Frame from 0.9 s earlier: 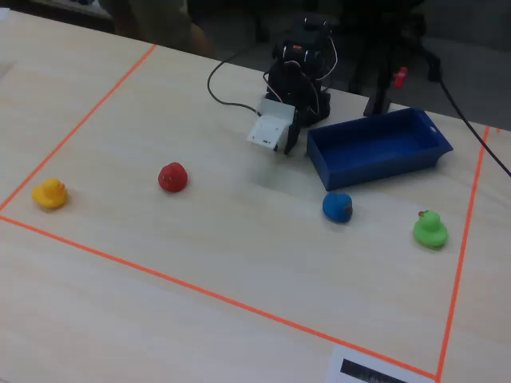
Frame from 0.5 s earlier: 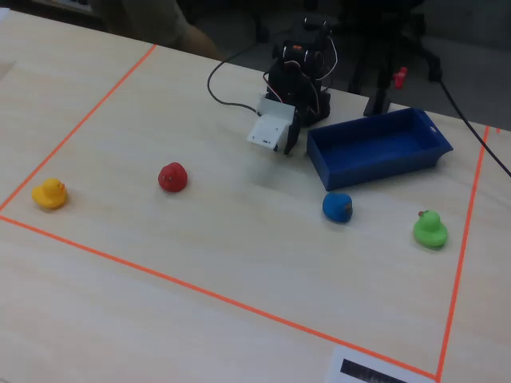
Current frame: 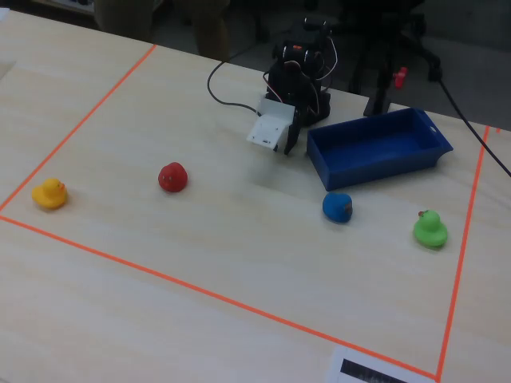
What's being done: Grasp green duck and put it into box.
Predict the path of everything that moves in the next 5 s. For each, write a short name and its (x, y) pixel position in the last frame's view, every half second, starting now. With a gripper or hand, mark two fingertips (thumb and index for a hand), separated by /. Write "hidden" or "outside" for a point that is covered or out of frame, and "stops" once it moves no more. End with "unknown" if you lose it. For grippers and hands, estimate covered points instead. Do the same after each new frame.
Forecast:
gripper: (277, 154)/(282, 155) (277, 154)/(282, 155) (279, 154)/(282, 155) (279, 153)/(279, 153) (273, 142)/(285, 145) (362, 138)/(392, 139) (406, 184)/(443, 186) (408, 213)/(444, 217) (412, 221)/(447, 227) (413, 227)/(440, 232) (414, 225)/(422, 226)

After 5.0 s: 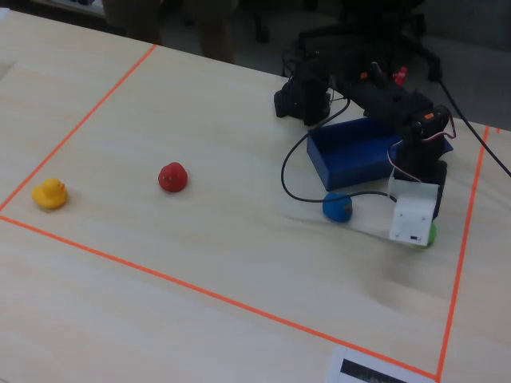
green rubber duck: (421, 229) (364, 144) (311, 113) (326, 124) (340, 136) (352, 146) (352, 151) stops
human hand on the left: outside outside outside outside outside outside outside outside (263, 23)/(255, 37) (235, 18)/(226, 30) (208, 13)/(196, 23)
gripper: (414, 225)/(422, 226) (356, 143)/(364, 144) (307, 114)/(312, 115) (326, 122)/(331, 124) (355, 131)/(361, 132) (346, 129)/(376, 133) (289, 94)/(325, 92) (256, 120)/(290, 125) (264, 159)/(271, 162) (274, 153)/(276, 154) (274, 153)/(277, 154)

